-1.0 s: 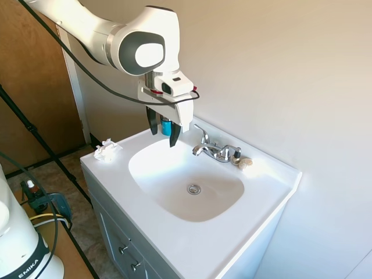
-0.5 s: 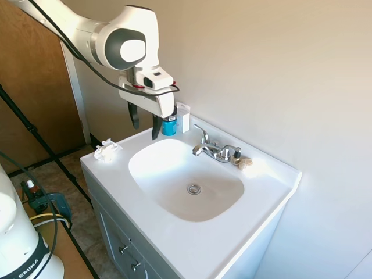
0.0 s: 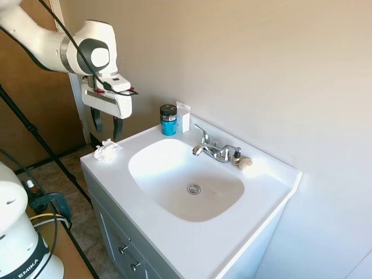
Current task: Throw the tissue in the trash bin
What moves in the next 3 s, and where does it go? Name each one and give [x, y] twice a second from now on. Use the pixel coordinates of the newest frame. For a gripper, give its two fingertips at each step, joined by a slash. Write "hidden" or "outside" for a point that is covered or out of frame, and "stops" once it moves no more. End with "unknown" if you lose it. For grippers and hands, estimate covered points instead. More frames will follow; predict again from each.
crumpled white tissue: [108, 151] [108, 151] [108, 151] [108, 151] [109, 144] [110, 131] [110, 119]
gripper: [117, 138]/[102, 131] [114, 152]/[100, 144] [115, 154]/[101, 145] [112, 151]/[106, 147] [112, 139]/[111, 138] [110, 114]/[110, 114] [112, 113]/[112, 113]

